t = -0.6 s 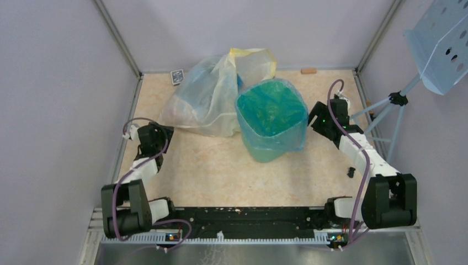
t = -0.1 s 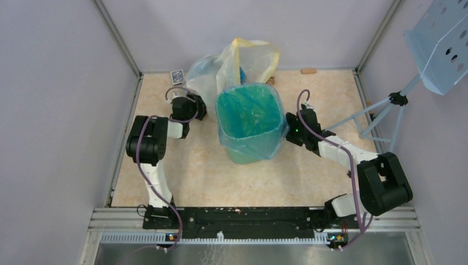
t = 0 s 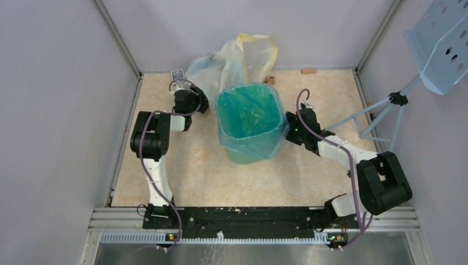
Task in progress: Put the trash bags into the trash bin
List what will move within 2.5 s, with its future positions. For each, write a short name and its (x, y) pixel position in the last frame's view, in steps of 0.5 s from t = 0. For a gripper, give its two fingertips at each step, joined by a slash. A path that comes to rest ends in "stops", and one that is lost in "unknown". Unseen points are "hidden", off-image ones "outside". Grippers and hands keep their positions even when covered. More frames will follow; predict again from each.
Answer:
green bin with blue liner: (252, 122) (244, 122) (237, 123) stops
translucent trash bag with yellow rim: (231, 73) (227, 77) (224, 80) stops
robot's left gripper: (211, 101)/(214, 92) (192, 119)/(196, 108) (166, 130)/(174, 115) (159, 141)/(176, 132) (163, 135)/(182, 131) (173, 127)/(191, 129)
robot's right gripper: (274, 131)/(286, 136) (259, 135)/(271, 138) (286, 125)/(299, 131) (308, 120)/(327, 123) (318, 128)/(338, 132) (318, 124)/(338, 128)

